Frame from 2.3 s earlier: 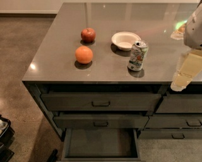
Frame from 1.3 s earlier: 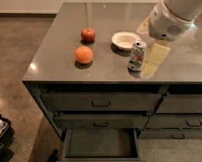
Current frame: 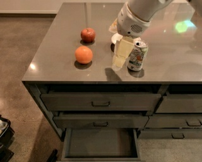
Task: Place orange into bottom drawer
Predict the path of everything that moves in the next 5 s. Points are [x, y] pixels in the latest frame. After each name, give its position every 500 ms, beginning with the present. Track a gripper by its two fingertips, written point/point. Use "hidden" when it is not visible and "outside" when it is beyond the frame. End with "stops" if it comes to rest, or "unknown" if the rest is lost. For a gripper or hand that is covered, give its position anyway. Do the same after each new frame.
robot gripper: [116, 69]/[110, 30] [113, 65]/[109, 30] [109, 61]/[108, 29] [104, 61]/[103, 32] [98, 62]/[98, 34] [94, 62]/[92, 36] [89, 63]/[88, 38] [86, 63]/[85, 41] [84, 61]/[84, 44] [83, 59]/[83, 45] [83, 60]/[83, 46]

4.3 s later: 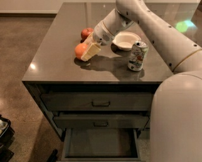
orange: [83, 52] [83, 52] [82, 53] [72, 49] [62, 45] [85, 55] [108, 66] [125, 67] [129, 69] [132, 77] [138, 94]
robot gripper: [83, 59]/[83, 45] [83, 60]/[83, 46] [82, 60]/[82, 46] [74, 57]/[72, 40] [65, 57]/[62, 34] [86, 68]/[85, 44] [106, 79]/[109, 54] [123, 79]/[127, 56] [126, 81]/[131, 59] [128, 88]/[134, 66] [132, 105]/[143, 84]

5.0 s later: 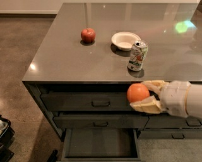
orange: [138, 94] [144, 111] [140, 121] [139, 122] [132, 127] [124, 132] [117, 137] [119, 138] [126, 141] [128, 142] [129, 141]
robot gripper: [132, 105]/[143, 84] [137, 120]/[149, 102] [135, 129]/[145, 113] [134, 131]/[144, 115] [128, 135]/[137, 120] [119, 139]/[128, 126] [113, 143]/[122, 131] [115, 144]/[124, 133] [121, 147]/[130, 137] [123, 147]/[132, 139] [124, 146]/[133, 139]

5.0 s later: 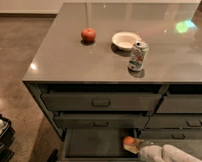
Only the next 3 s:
orange: [129, 141] [128, 143] [127, 145] [126, 147] [126, 147] [124, 149] [118, 153]
robot gripper: [124, 146]/[133, 139] [124, 148]/[132, 140] [123, 149]/[131, 143] [122, 151]/[130, 145] [122, 151]/[130, 146] [121, 152]/[130, 145] [120, 153]/[132, 145]

